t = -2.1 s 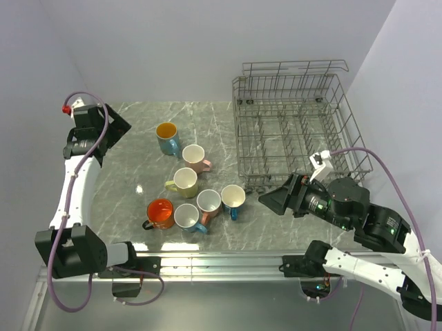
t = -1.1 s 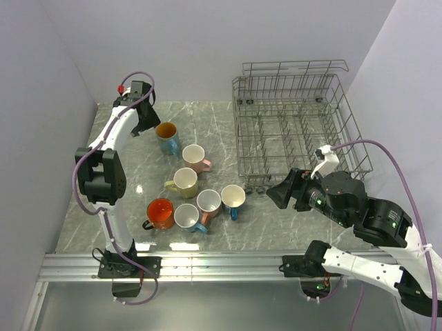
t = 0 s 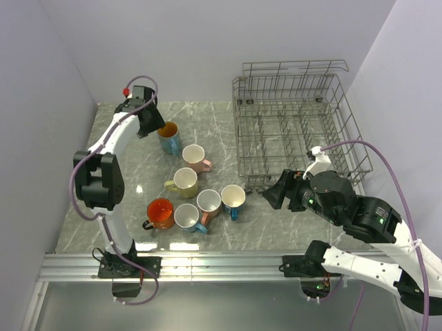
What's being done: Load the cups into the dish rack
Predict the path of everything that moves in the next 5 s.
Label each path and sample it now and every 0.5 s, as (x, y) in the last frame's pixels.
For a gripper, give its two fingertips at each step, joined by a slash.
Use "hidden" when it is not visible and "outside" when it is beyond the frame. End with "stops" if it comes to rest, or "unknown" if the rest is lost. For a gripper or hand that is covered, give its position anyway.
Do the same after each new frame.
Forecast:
blue butterfly mug: (169, 139) (170, 139) (167, 115) (178, 88) (191, 91) (194, 97) (198, 95) (203, 93) (216, 91) (244, 90) (268, 93)
robot's left gripper: (148, 135)/(161, 128) (160, 140)/(160, 140) (151, 122)/(152, 121) (169, 84)/(169, 83) (187, 96)/(187, 95) (190, 101)/(190, 100) (191, 95)/(191, 94) (205, 98)/(204, 97) (204, 106)/(206, 98) (200, 120)/(206, 111) (187, 133)/(197, 126)
robot's right gripper: (263, 192)/(283, 192) (264, 191)/(284, 191) (233, 155)/(254, 154) (198, 111)/(208, 120) (195, 105)/(202, 116) (202, 103)/(209, 112) (206, 122)/(216, 131) (202, 109)/(205, 115) (208, 109)/(209, 111) (261, 93)/(263, 96) (265, 106)/(268, 107)

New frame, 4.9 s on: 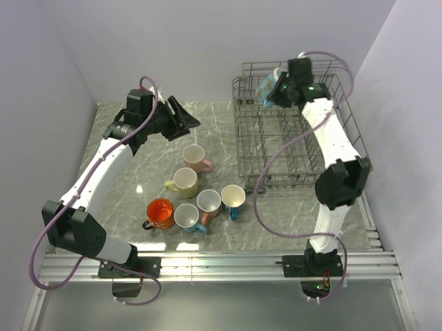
blue butterfly mug: (269, 89) (262, 115) (260, 123) stops
pink faceted mug: (195, 159) (195, 159) (195, 159) (195, 159) (194, 160) (192, 147) (198, 108) (201, 108) (201, 106) (206, 96) (258, 91)
robot's left gripper: (189, 131)/(199, 123) (175, 142)/(187, 135) (171, 153)/(182, 148) (173, 157)/(184, 153) (184, 161)/(186, 160) (180, 149)/(181, 148) (184, 111)/(185, 110) (189, 109)/(190, 109) (189, 109)/(190, 109) (185, 114)/(193, 109) (174, 126)/(191, 116)
robot's right gripper: (267, 99)/(271, 100) (258, 129)/(262, 130) (253, 132)/(263, 135) (253, 120)/(274, 126) (261, 129)/(283, 136) (255, 138)/(275, 146) (225, 118)/(230, 133) (206, 112)/(203, 128) (200, 115)/(200, 120) (203, 109)/(202, 112) (261, 88)/(262, 90)

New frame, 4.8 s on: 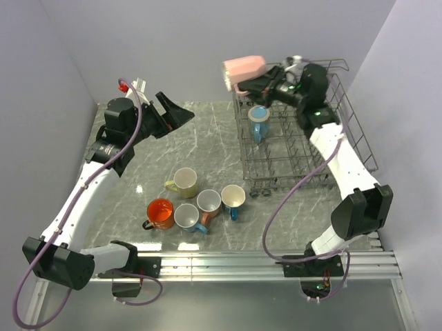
pink faceted mug: (244, 73) (278, 116) (268, 140) (263, 147) (258, 148) stops
yellow faceted mug: (184, 183) (184, 183) (184, 183) (184, 183) (184, 183) (184, 183) (184, 183) (184, 183) (184, 183) (184, 181) (184, 174)
robot's left gripper: (177, 123)/(192, 113) (173, 131)/(191, 122) (173, 138)/(191, 129) (170, 141)/(189, 132) (168, 145)/(189, 136) (165, 145)/(186, 136) (166, 150)/(187, 142) (166, 167)/(188, 161) (167, 170)/(186, 167) (170, 177)/(182, 175) (176, 173)/(178, 173)
robot's right gripper: (237, 86)/(237, 88) (274, 129)/(276, 131) (266, 154)/(269, 154) (261, 162)/(263, 162) (240, 159)/(254, 162) (241, 155)/(261, 159) (247, 141)/(269, 146) (270, 172)/(294, 177) (276, 188)/(298, 192) (280, 178)/(302, 187) (280, 176)/(302, 185)

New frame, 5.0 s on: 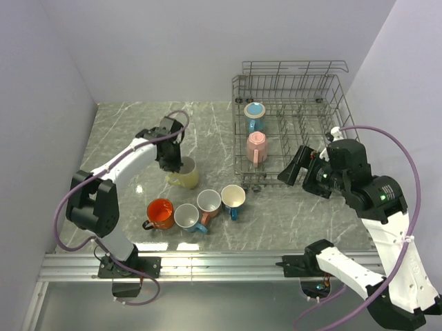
yellow faceted mug: (184, 173) (204, 129) (223, 99) (240, 89) (245, 88) (246, 96) (247, 105) (272, 81) (290, 81) (294, 80) (287, 90)
robot's left gripper: (176, 171)/(177, 171) (191, 121)/(192, 120) (221, 91)/(220, 90) (240, 95)/(239, 94) (248, 97)/(248, 95) (250, 104)/(249, 103) (242, 121)/(243, 117) (234, 142)/(236, 136) (212, 125)/(215, 122) (177, 138)/(181, 135) (167, 149)/(171, 147)
robot's right gripper: (279, 175)/(302, 184) (258, 145)/(277, 151) (248, 130)/(265, 131) (242, 112)/(256, 111) (243, 104)/(245, 104) (246, 110)/(248, 110) (248, 122)/(250, 123) (273, 95)/(274, 96) (293, 94)/(295, 95) (298, 89)/(300, 90) (286, 106)/(288, 107)

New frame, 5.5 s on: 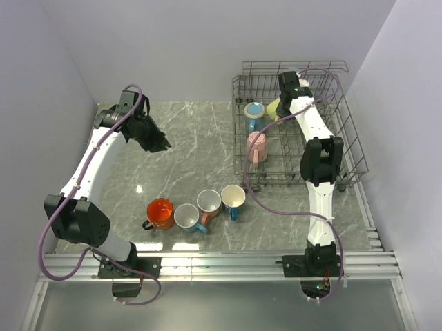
light blue flower mug: (189, 219) (189, 219) (189, 219) (189, 219) (189, 219) (189, 219) (190, 216) (190, 210) (193, 198) (198, 177) (208, 154)
small coral mug: (209, 205) (209, 205) (209, 205) (209, 205) (209, 205) (209, 205) (209, 202) (209, 195) stops
robot's left gripper: (167, 148)/(170, 145) (162, 160)/(170, 154) (160, 169)/(170, 163) (181, 186)/(190, 183) (177, 194)/(185, 193) (175, 209)/(183, 207) (177, 214)/(182, 213) (177, 209)/(178, 209) (180, 197)/(181, 197) (182, 187)/(183, 187) (197, 149)/(198, 149)
robot's right gripper: (284, 118)/(286, 119) (272, 125)/(287, 130) (292, 108)/(311, 117) (295, 159)/(313, 168) (293, 167)/(311, 175) (286, 164)/(305, 171) (286, 165)/(304, 173) (287, 165)/(305, 173) (285, 166)/(303, 174) (276, 156)/(294, 163) (230, 153)/(237, 166)

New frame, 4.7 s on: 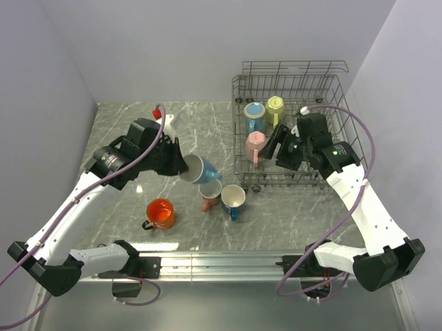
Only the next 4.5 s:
light blue flower mug: (199, 170) (213, 146) (211, 141) (211, 137) (241, 124) (271, 125) (299, 125) (294, 132) (286, 132) (281, 141)
robot's left gripper: (187, 167)/(188, 167) (201, 144)/(201, 144) (200, 139)/(201, 139) (194, 137)/(203, 138) (184, 140)/(207, 140) (178, 145)/(201, 145) (172, 152)/(196, 151) (171, 152)/(195, 150) (172, 154)/(196, 152) (171, 157)/(195, 156)
robot's right gripper: (259, 155)/(274, 162) (226, 146)/(229, 161) (218, 143)/(218, 149) (216, 145)/(216, 148) (254, 129)/(255, 131) (289, 128)/(292, 129) (296, 134)/(299, 135) (291, 138)/(293, 139) (283, 140)/(286, 142) (278, 153)/(280, 154)

